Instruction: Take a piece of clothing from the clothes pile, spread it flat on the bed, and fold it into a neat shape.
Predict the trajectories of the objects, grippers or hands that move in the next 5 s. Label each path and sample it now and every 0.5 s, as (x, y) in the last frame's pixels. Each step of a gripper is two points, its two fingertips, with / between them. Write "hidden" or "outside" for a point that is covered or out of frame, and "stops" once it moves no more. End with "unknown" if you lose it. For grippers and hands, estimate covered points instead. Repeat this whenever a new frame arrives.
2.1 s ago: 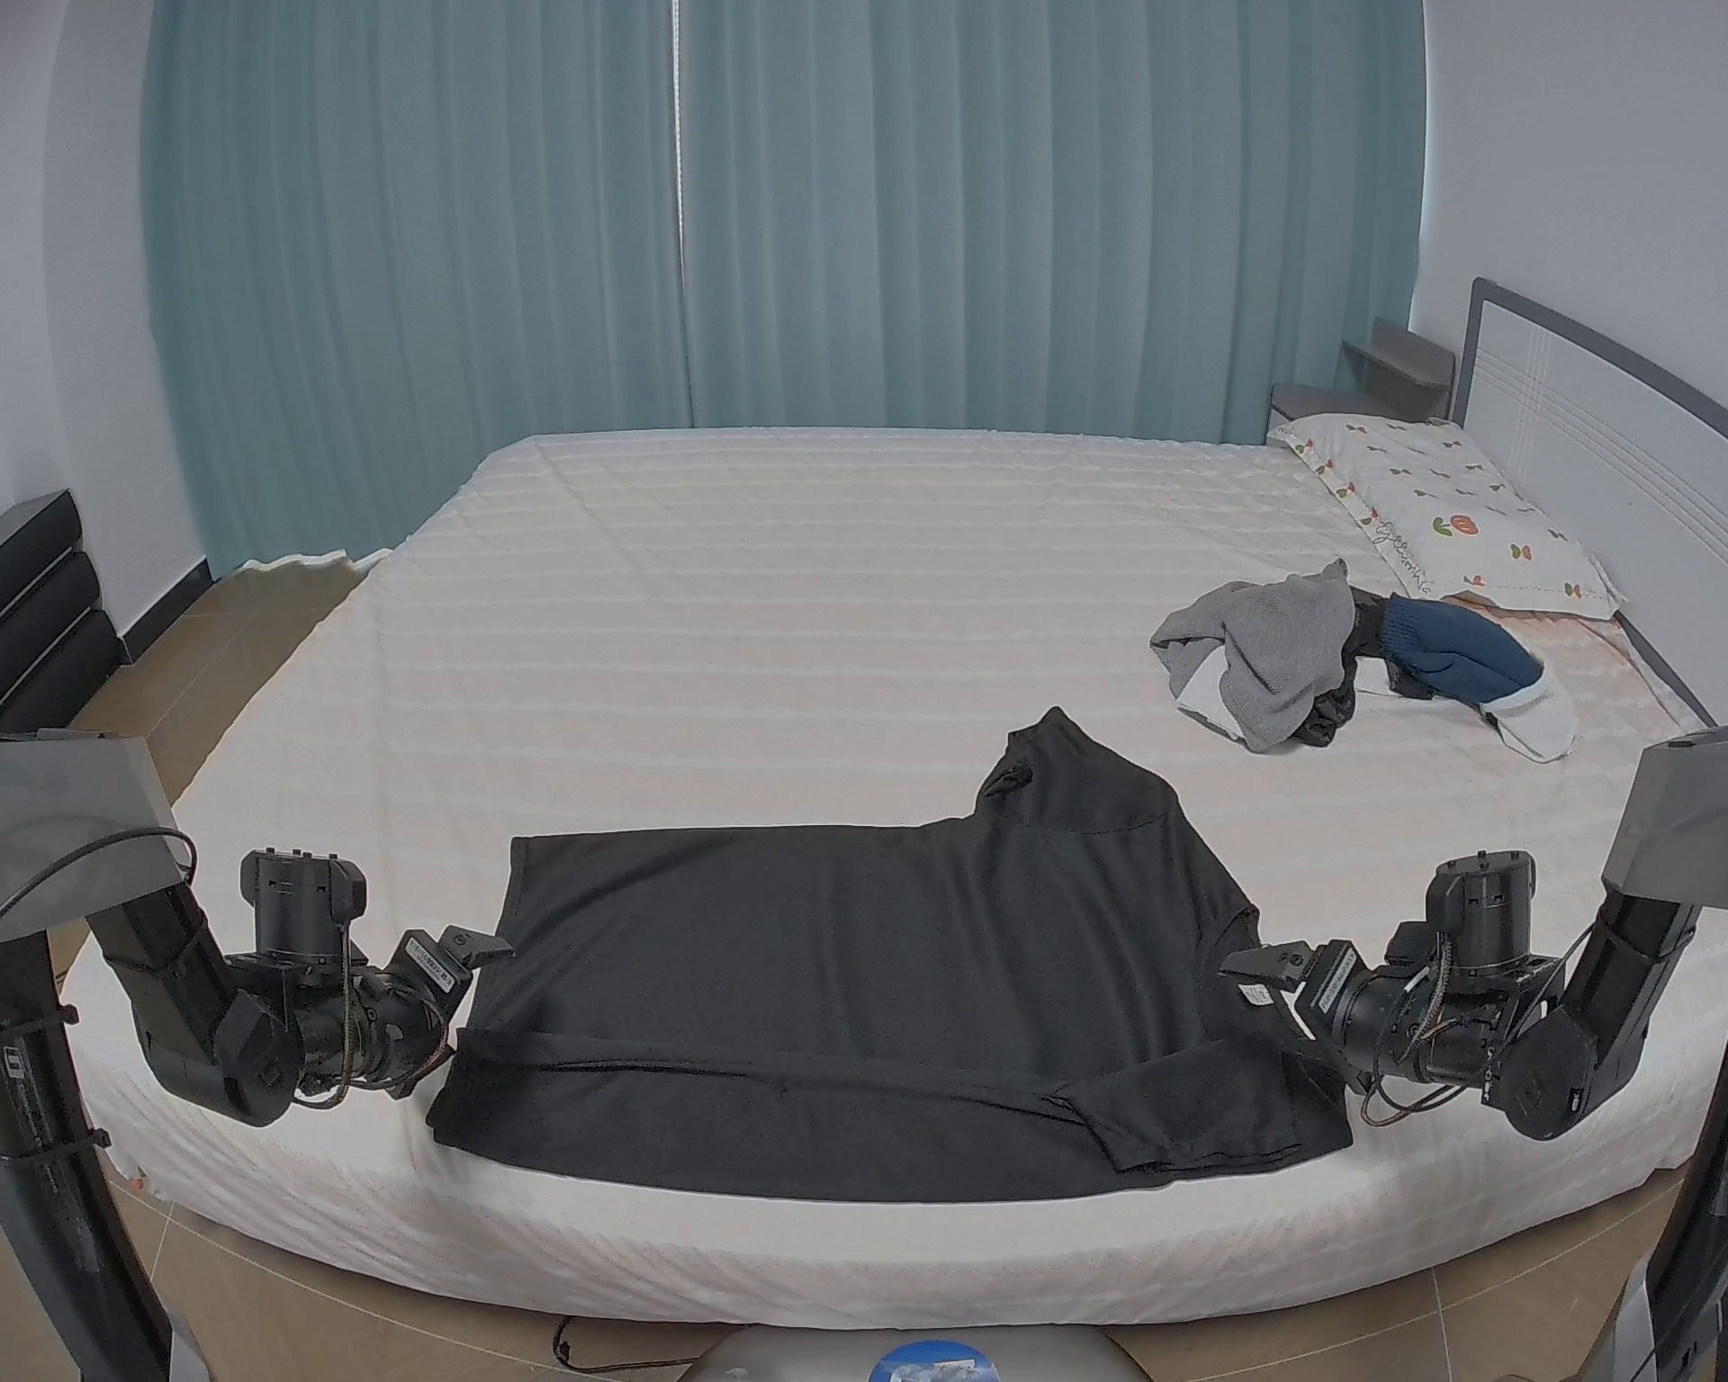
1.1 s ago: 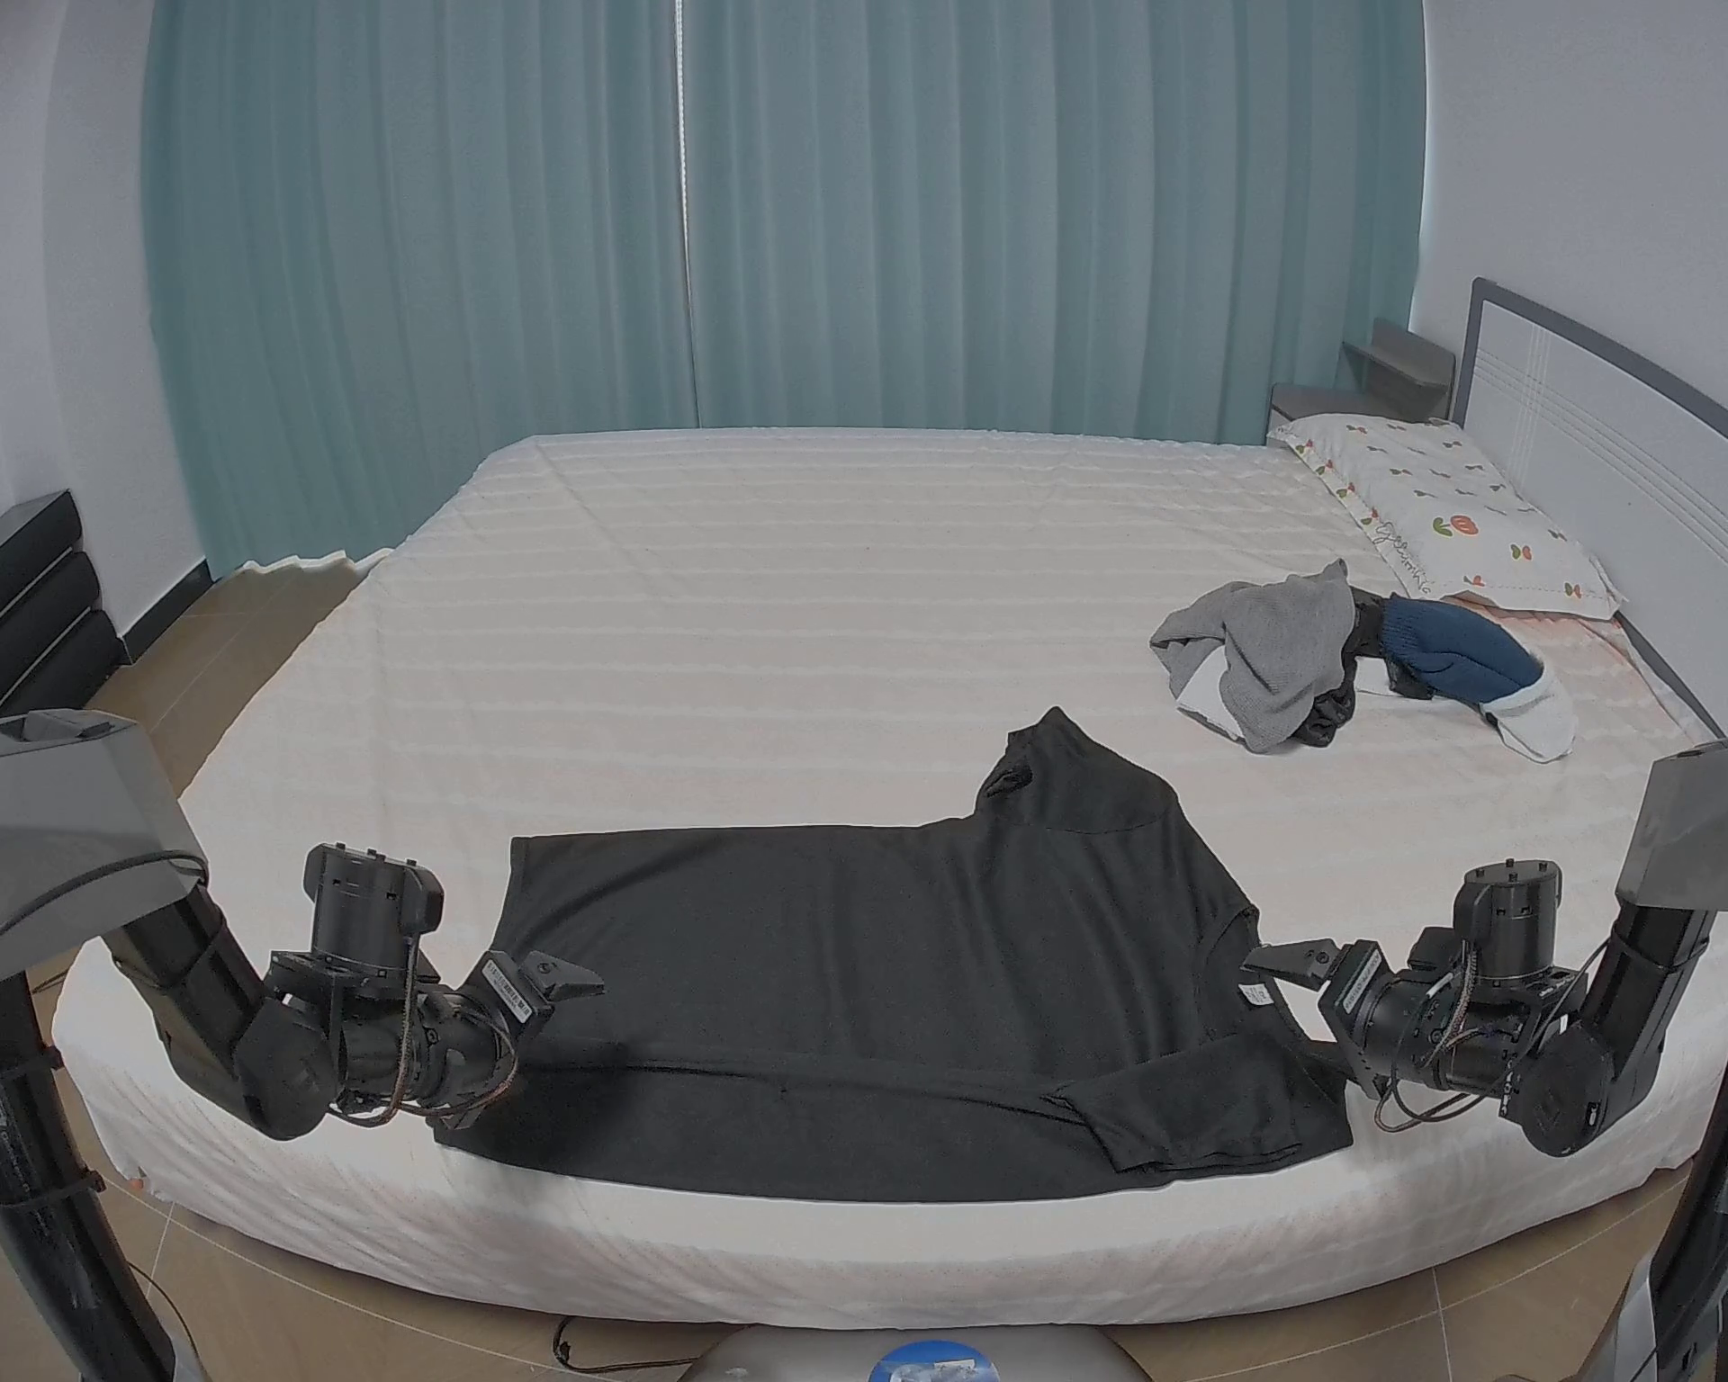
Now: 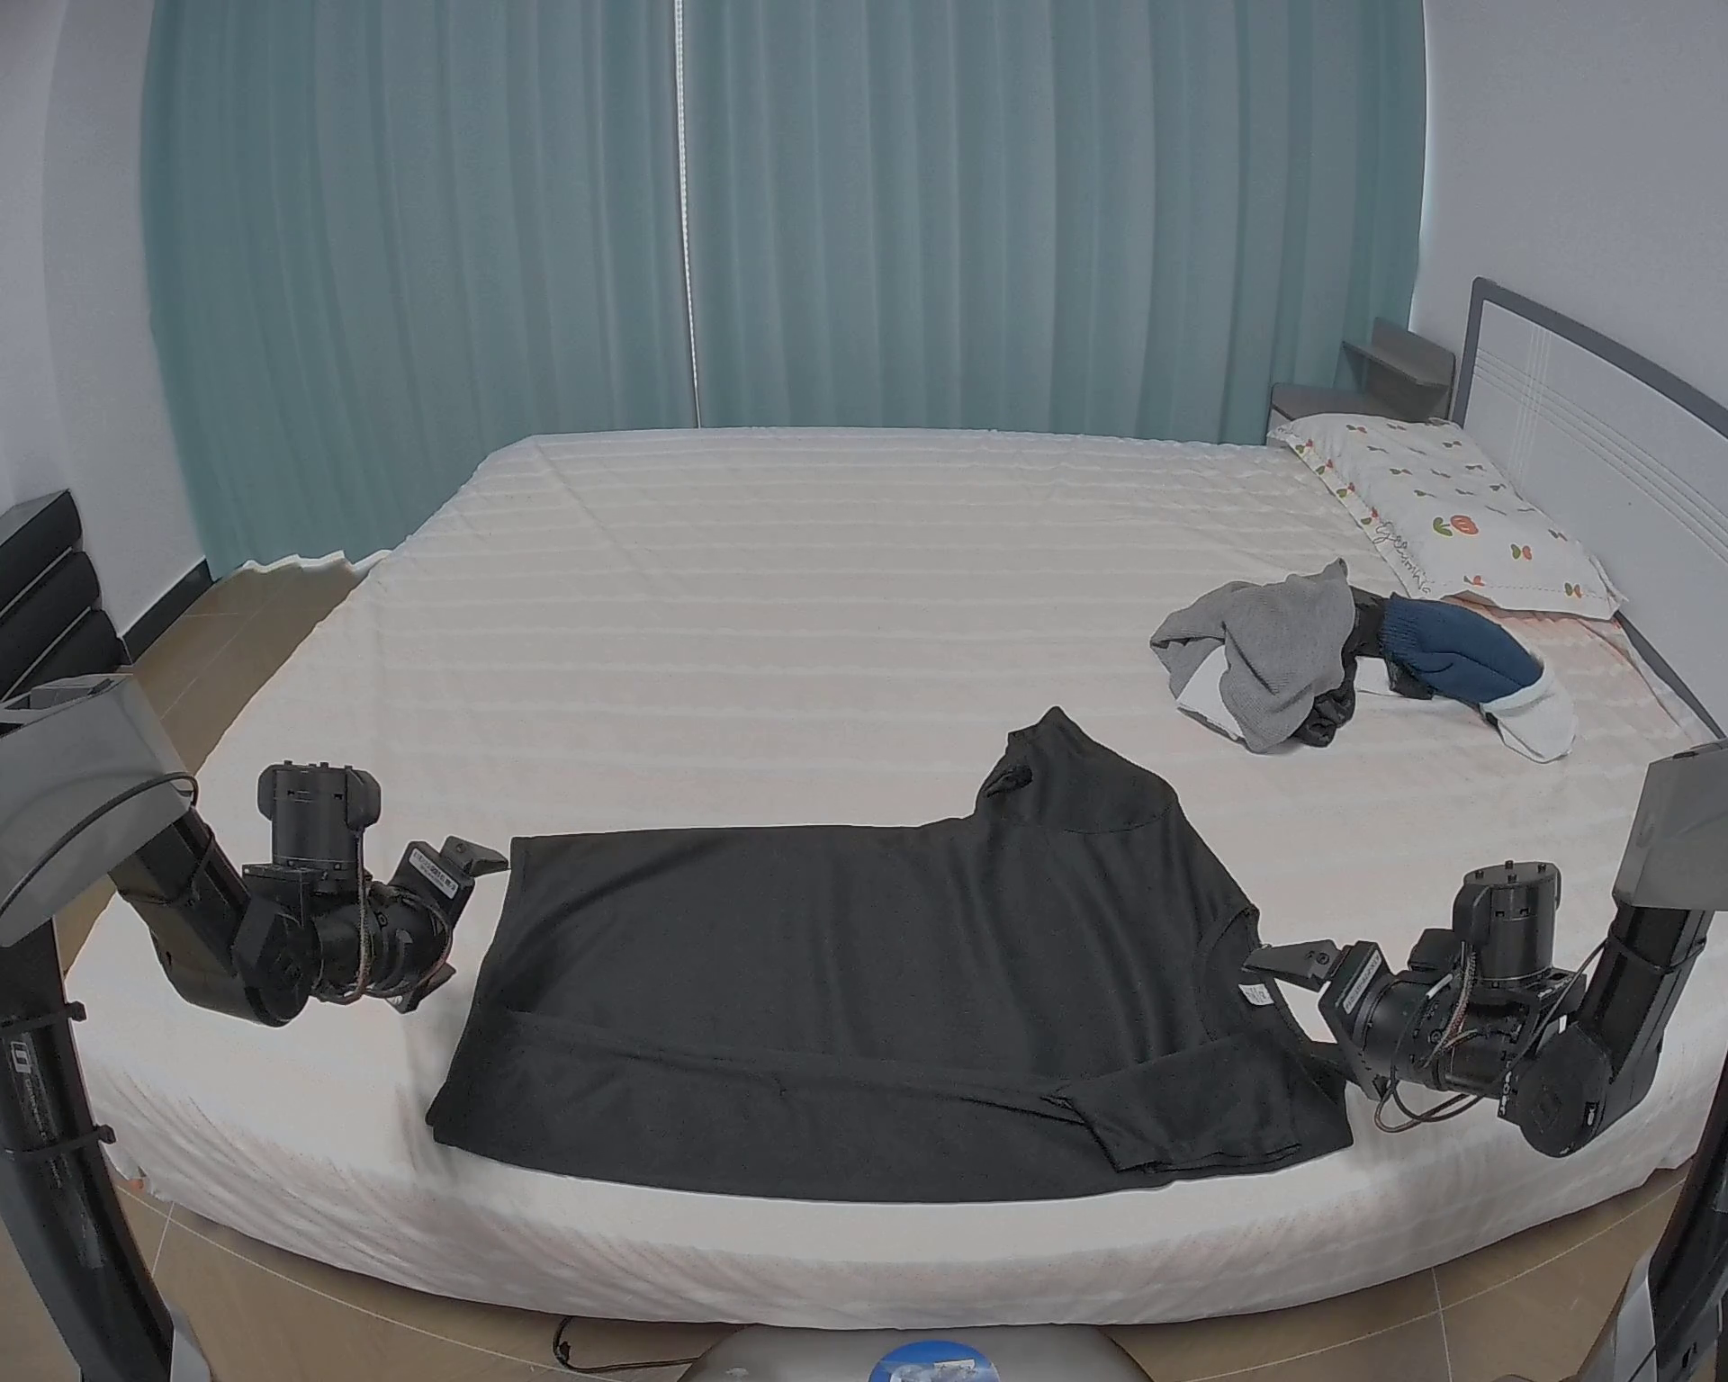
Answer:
robot's left gripper: (450, 973)/(504, 874) (466, 999)/(541, 929) (481, 1016)/(558, 950) (492, 1020)/(536, 985) (493, 1007)/(498, 1003) (478, 1014)/(483, 1010) (476, 1012)/(481, 1007) (475, 1011)/(480, 1006) (458, 1015)/(464, 1011) (435, 1034)/(440, 1030) (418, 1066)/(424, 1061)
robot's right gripper: (1255, 951)/(1306, 1034) (1260, 953)/(1310, 1036) (1259, 955)/(1309, 1038) (1259, 953)/(1310, 1037) (1254, 949)/(1308, 1023) (1217, 982)/(1279, 1026) (1219, 987)/(1279, 1022) (1252, 1021)/(1263, 1025) (1282, 1007)/(1285, 1008) (1321, 999)/(1323, 1000) (1364, 1012)/(1366, 1013)

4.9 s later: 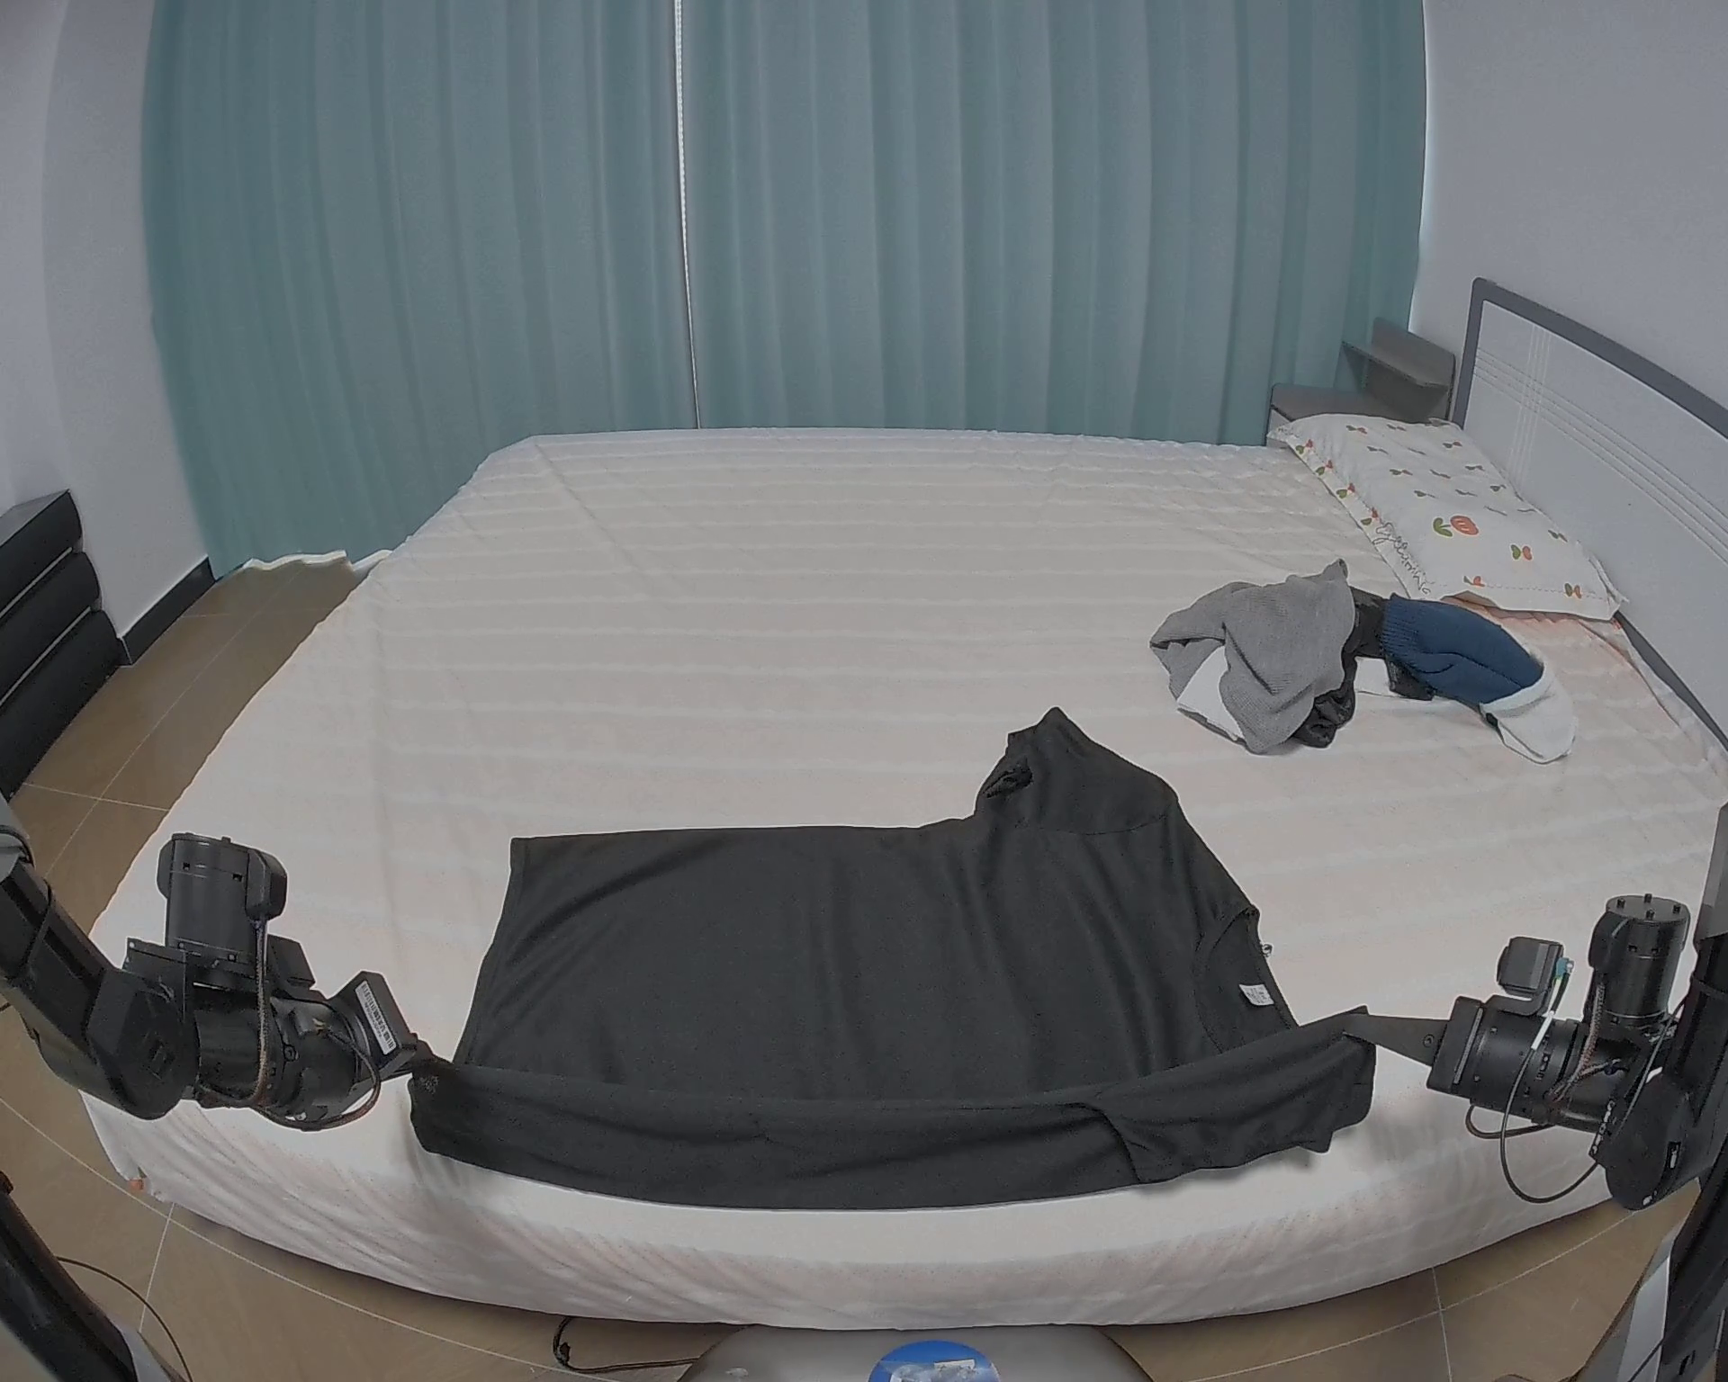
black T-shirt: (904, 996) (904, 1001) (904, 1007) (903, 1005) (902, 1003) (902, 1001) (902, 1014) (902, 1032) (914, 1041) (933, 1052) (934, 1072)
robot's left gripper: (422, 1063)/(428, 1059) (406, 1094)/(411, 1090) (408, 1108)/(414, 1105) (433, 1064)/(439, 1060) (459, 1059)/(465, 1055) (415, 1075)/(497, 1007) (385, 1056)/(446, 960) (378, 1057)/(438, 961) (378, 1062)/(437, 965) (384, 1062)/(441, 962) (406, 999)/(466, 900)
robot's right gripper: (1360, 1007)/(1362, 1008) (1369, 1046)/(1372, 1047) (1376, 1069)/(1379, 1070) (1330, 1026)/(1333, 1027) (1289, 1020)/(1292, 1021) (1264, 986)/(1321, 1020) (1294, 936)/(1333, 1008) (1297, 947)/(1335, 1021) stops

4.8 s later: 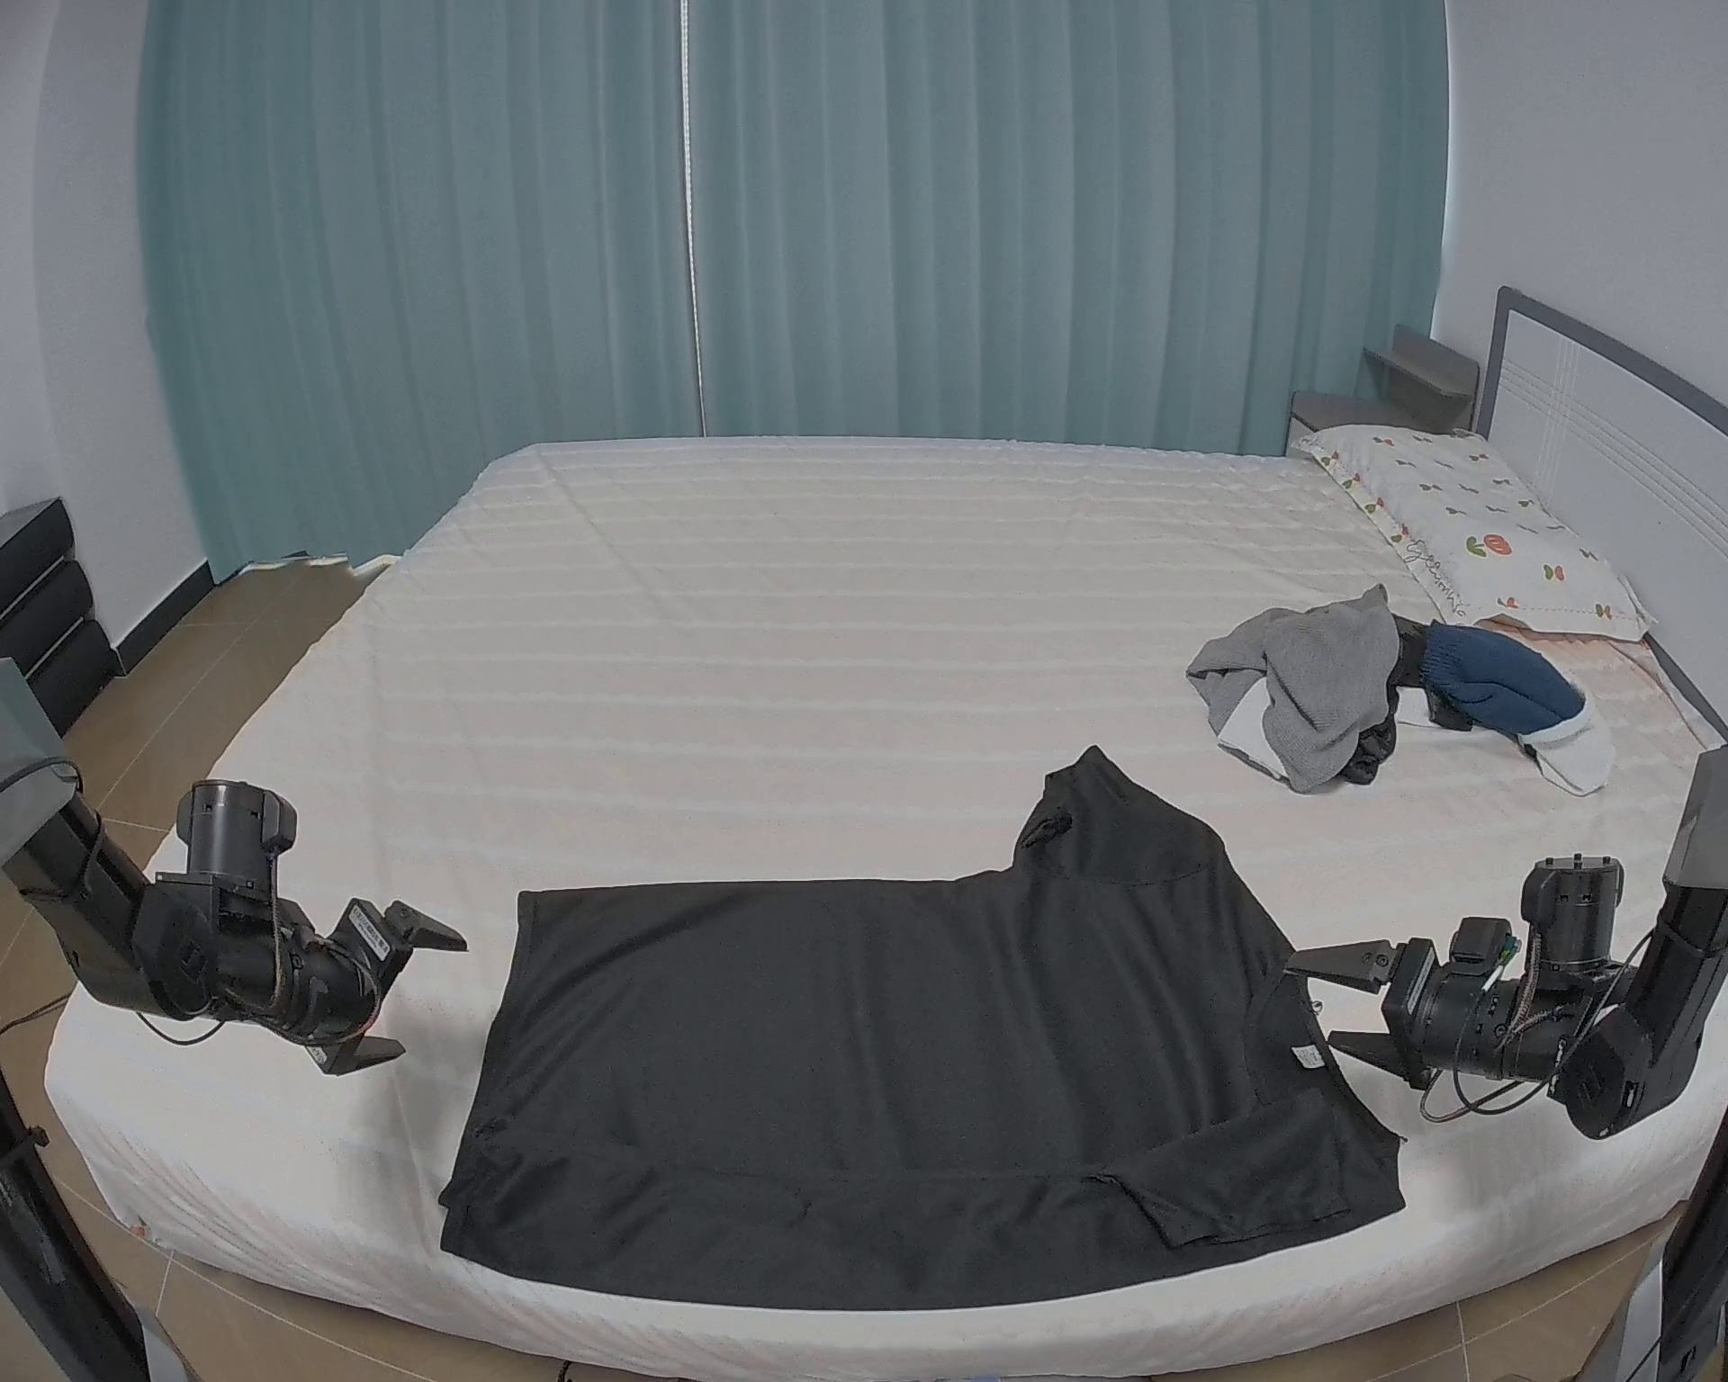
robot's left gripper: (401, 1039)/(461, 939) (442, 958)/(504, 864) (496, 908)/(561, 829) (527, 905)/(565, 863) (527, 879)/(531, 875) (512, 866)/(515, 861) (508, 868)/(511, 863) (508, 871)/(511, 867) (508, 872)/(511, 868) (508, 870)/(511, 866) (495, 857)/(499, 853)
robot's right gripper: (1297, 951)/(1335, 1025) (1292, 956)/(1332, 1028) (1287, 949)/(1326, 1019) (1282, 960)/(1320, 1028) (1278, 921)/(1317, 989) (1238, 797)/(1286, 869) (1183, 757)/(1247, 810) (1164, 769)/(1228, 819) (1154, 772)/(1219, 821) (1190, 807)/(1193, 809) (1212, 770)/(1215, 773)

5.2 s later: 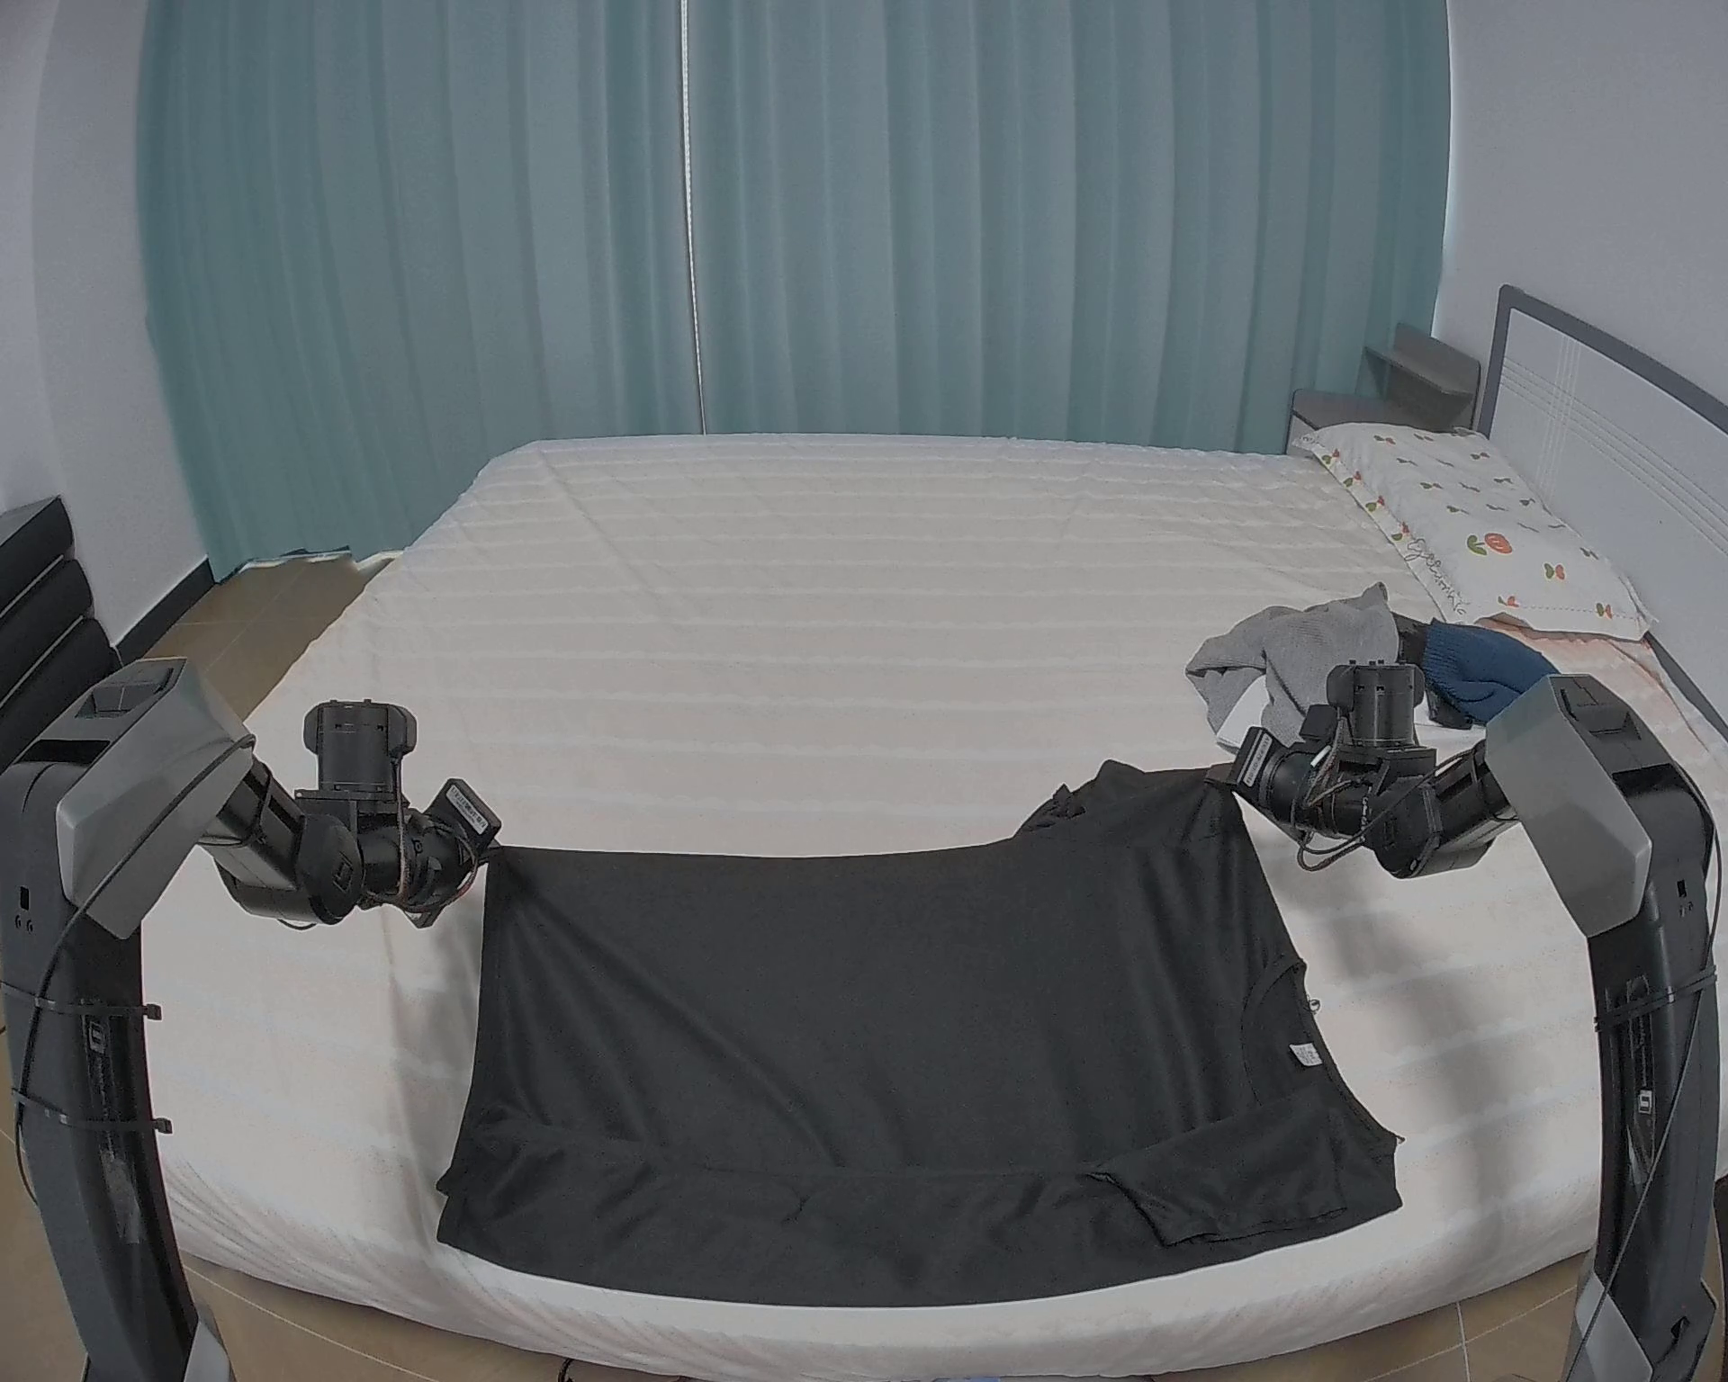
black T-shirt: (923, 1055) (925, 1046) (926, 1046) (926, 1052) (923, 1073) (921, 1103) (921, 1118) stops
robot's left gripper: (488, 851)/(492, 847) (481, 852)/(485, 847) (480, 850)/(483, 845) (466, 865)/(470, 860) (453, 910)/(457, 906) (444, 973)/(449, 970) (441, 1060)/(446, 1058) (450, 1098)/(456, 1096) (442, 1124)/(491, 1112) (399, 1107)/(502, 1075) (419, 1076)/(505, 1013)
robot's right gripper: (1222, 757)/(1226, 760) (1237, 741)/(1240, 744) (1256, 750)/(1259, 753) (1265, 772)/(1268, 775) (1293, 818)/(1296, 822) (1310, 907)/(1313, 910) (1318, 983)/(1322, 984) (1320, 1009)/(1324, 1010) (1306, 1022)/(1325, 1024) (1301, 961)/(1366, 984) (1256, 946)/(1321, 968)

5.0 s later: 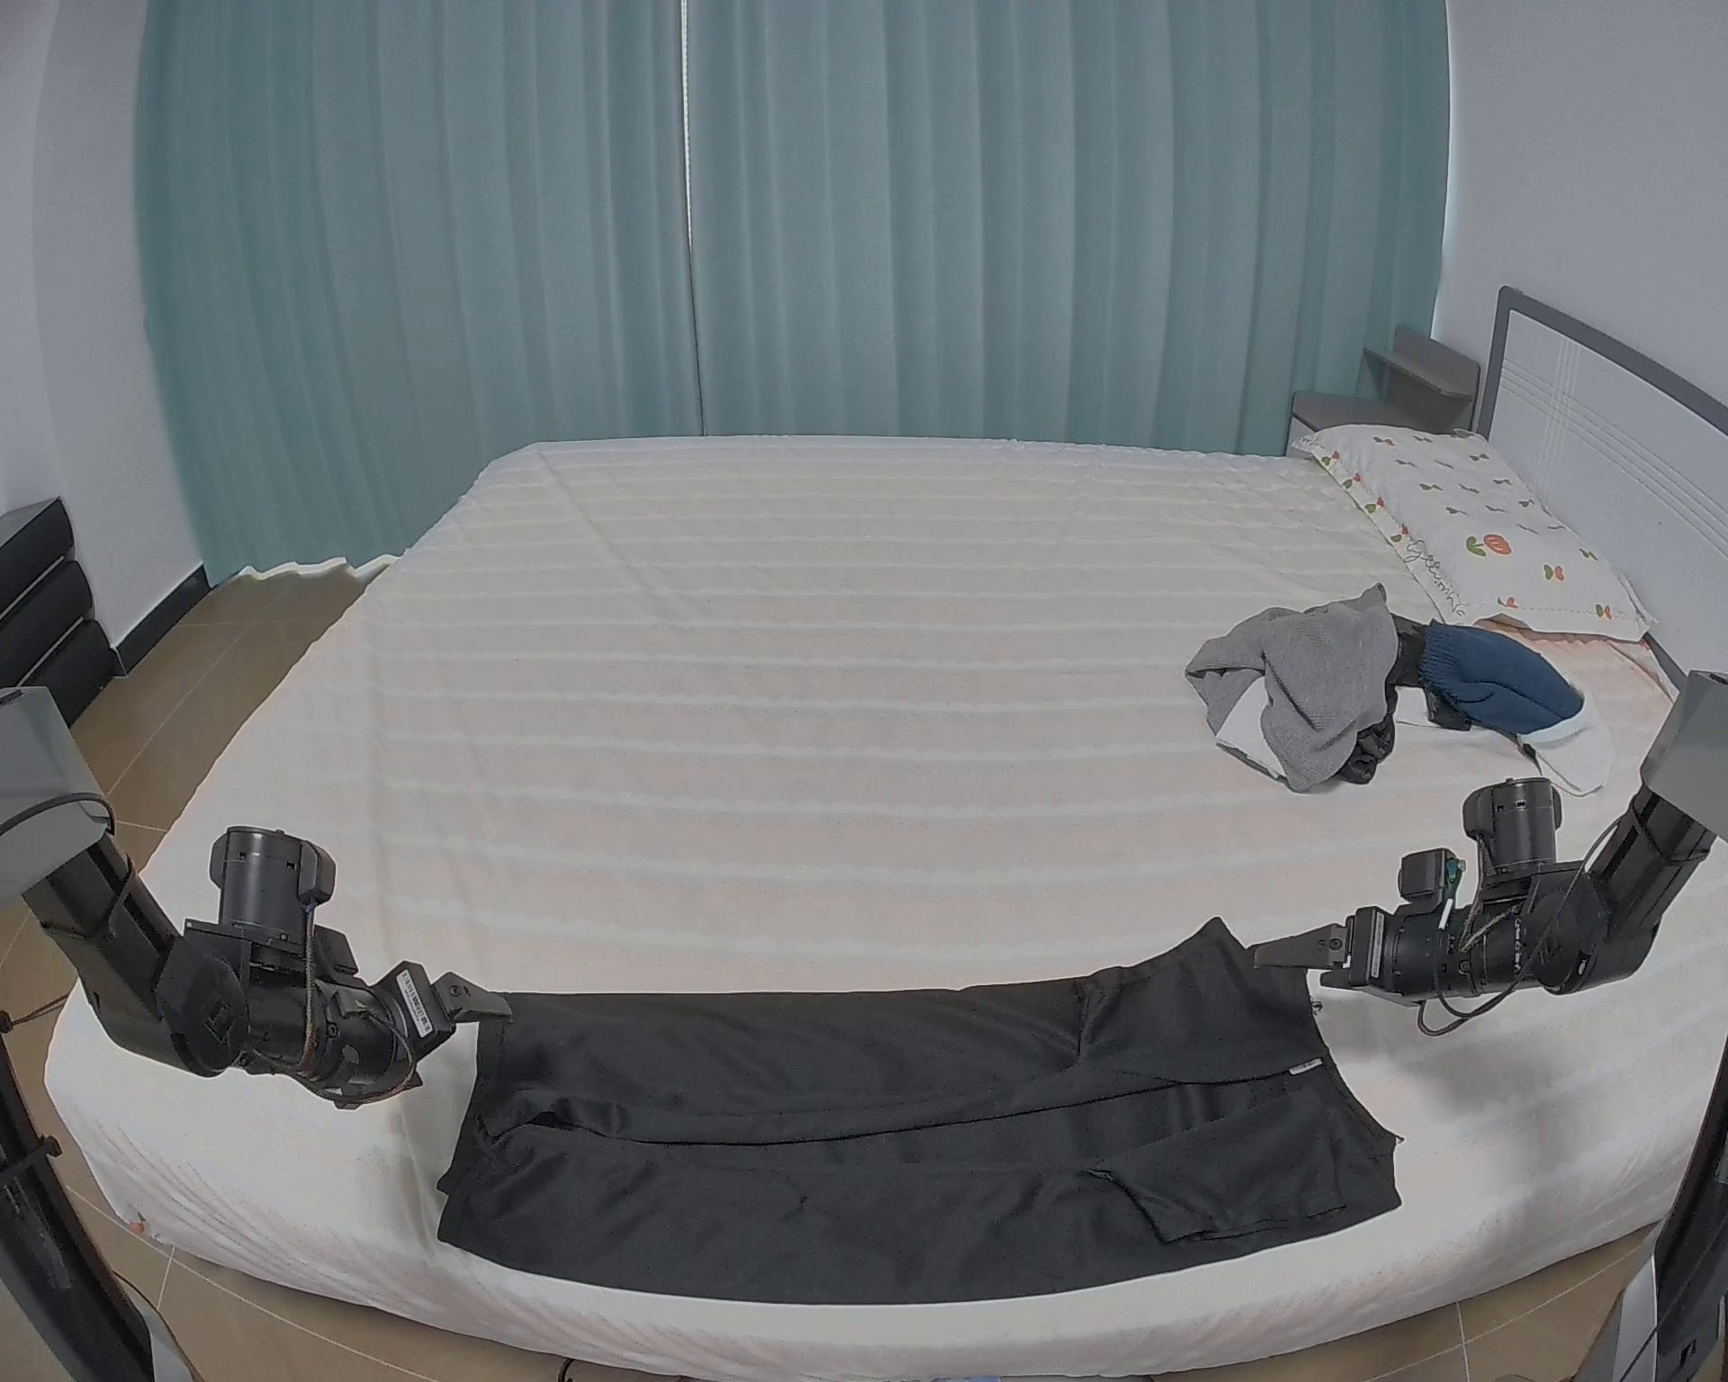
robot's left gripper: (419, 1076)/(505, 1013) (425, 1082)/(510, 1017) (425, 1083)/(509, 1018) (426, 1094)/(512, 1030) (438, 1103)/(521, 1033) (468, 1112)/(546, 1048) (499, 1087)/(504, 1083) (479, 1067)/(484, 1062) (471, 1054)/(476, 1050) (473, 1060)/(477, 1056) (482, 1078)/(487, 1074)
robot's right gripper: (1256, 946)/(1321, 968) (1214, 965)/(1279, 981) (1261, 998)/(1265, 999) (1302, 983)/(1305, 984) (1308, 987)/(1311, 988) (1275, 976)/(1335, 1006) (1279, 953)/(1335, 1027) (1229, 977)/(1295, 1071) (1225, 993)/(1293, 1087) (1237, 1022)/(1267, 1065) (1259, 1029)/(1262, 1034)

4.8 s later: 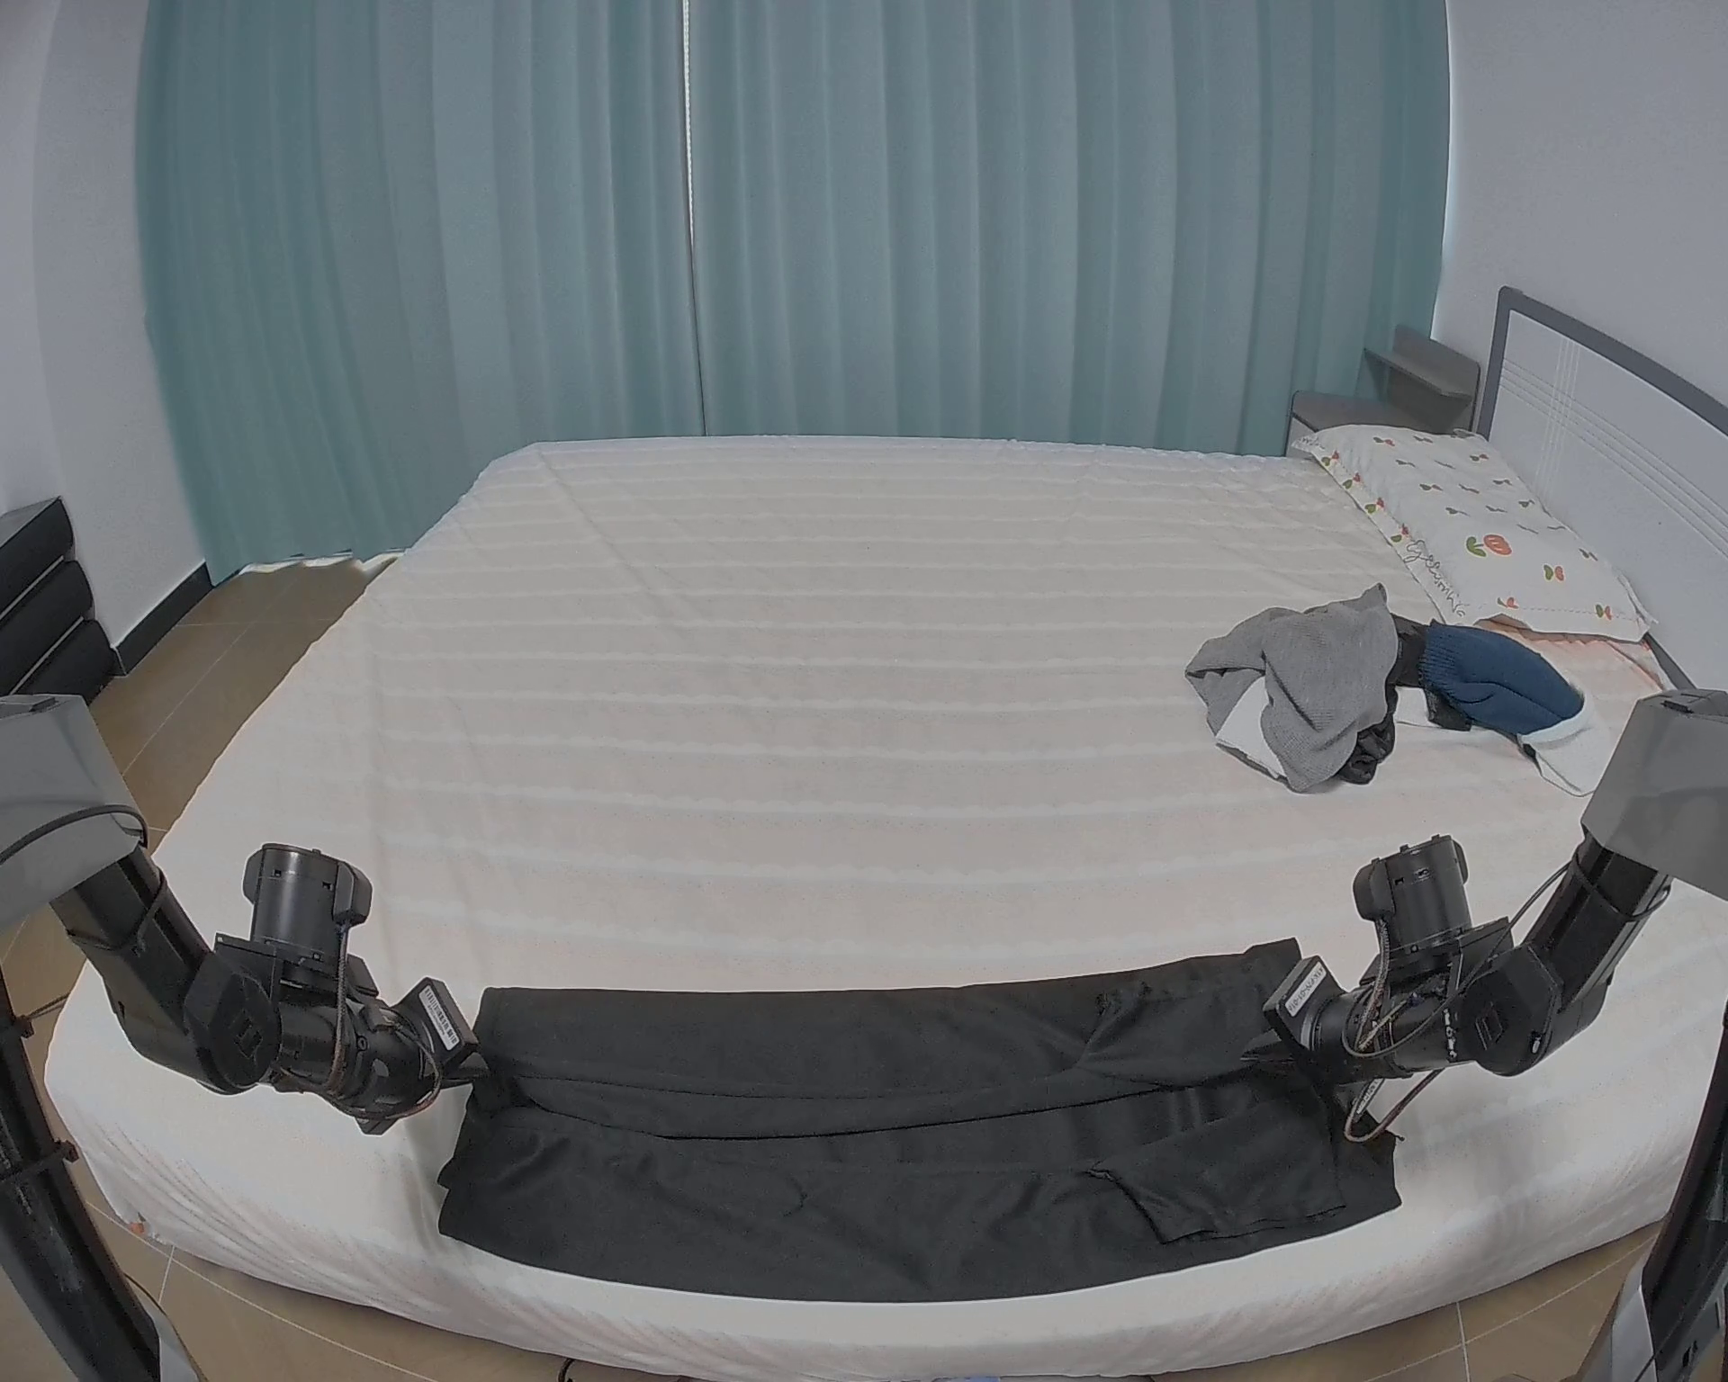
robot's left gripper: (478, 1073)/(483, 1069) (457, 1106)/(524, 1049) (467, 1081)/(546, 1014) (493, 1044)/(498, 1040) (467, 973)/(471, 969) (453, 923)/(458, 919) (461, 1082)/(466, 1081) (435, 1113)/(513, 1087) (425, 1022)/(507, 958) (496, 1008)/(515, 994) (495, 996)/(499, 992)
robot's right gripper: (1253, 1038)/(1257, 1044) (1259, 1029)/(1263, 1034) (1256, 1027)/(1260, 1032) (1257, 1020)/(1261, 1025) (1271, 942)/(1275, 948) (1288, 947)/(1291, 953) (1288, 1058)/(1293, 1062) (1251, 1036)/(1321, 1104) (1281, 931)/(1347, 1014) (1269, 922)/(1333, 986) (1263, 917)/(1324, 977)

